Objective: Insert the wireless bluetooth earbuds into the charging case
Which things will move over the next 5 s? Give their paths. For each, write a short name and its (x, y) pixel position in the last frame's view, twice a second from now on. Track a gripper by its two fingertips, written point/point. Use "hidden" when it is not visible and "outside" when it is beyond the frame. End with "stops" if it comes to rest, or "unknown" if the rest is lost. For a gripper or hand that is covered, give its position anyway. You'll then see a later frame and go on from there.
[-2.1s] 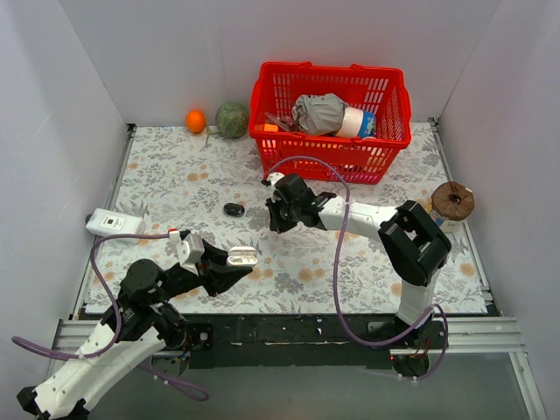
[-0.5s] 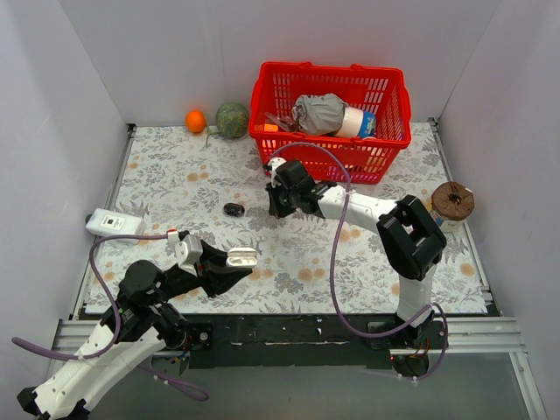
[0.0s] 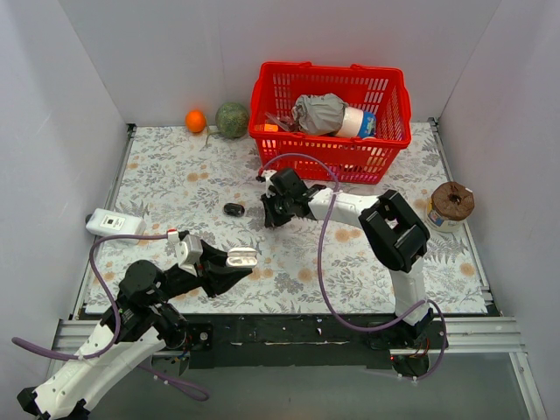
white charging case: (242, 257) (242, 257) (242, 257) (241, 257) (241, 257) (241, 257) (241, 257) (247, 256) (267, 258) (281, 263) (283, 260)
white earbud: (259, 248) (259, 248) (259, 248) (259, 248) (259, 248) (259, 248) (259, 248) (273, 233) (305, 222) (309, 256) (297, 265)
robot's left gripper: (248, 259)/(252, 268) (249, 259)/(252, 268) (249, 259)/(252, 268) (248, 259)/(252, 268) (248, 259)/(251, 268) (248, 259)/(251, 268) (248, 259)/(251, 268) (249, 258)/(253, 267) (272, 263)/(273, 273) (288, 268)/(286, 278) (290, 265)/(288, 275)
robot's right gripper: (267, 225)/(267, 225) (265, 235)/(265, 235) (261, 248)/(261, 248) (259, 240)/(265, 237) (256, 240)/(263, 236) (254, 240)/(262, 236) (254, 242)/(256, 241) (278, 233)/(278, 233) (312, 223)/(312, 223) (314, 257)/(314, 257) (297, 267)/(297, 267)

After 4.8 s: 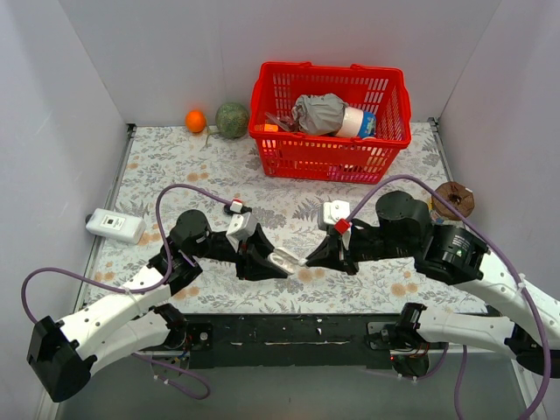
white charging case: (283, 260) (282, 261) (282, 259) (281, 257) (280, 254) (281, 249) (282, 248) (280, 251) (279, 254) (285, 232) hidden
white earbud: (303, 262) (289, 271) (289, 264) (288, 261) (287, 258) (289, 255) (287, 252) (285, 254) hidden hidden hidden
robot's left gripper: (290, 265)/(288, 275) (290, 265)/(288, 275) (290, 265)/(288, 275) (289, 262)/(287, 272) (289, 257)/(288, 267) (289, 250)/(289, 260) (289, 251)/(288, 261) (288, 254)/(287, 264) (288, 255)/(287, 265) (289, 235)/(294, 238) (280, 234)/(287, 232)
robot's right gripper: (305, 261)/(305, 261) (291, 270)/(291, 270) (291, 261)/(291, 261) (291, 261)/(291, 261) (288, 260)/(289, 257) (289, 261)/(293, 244) (295, 218)/(303, 207) (283, 227)/(290, 216) (277, 243)/(281, 232) (312, 228)/(321, 220) (310, 245)/(317, 239)

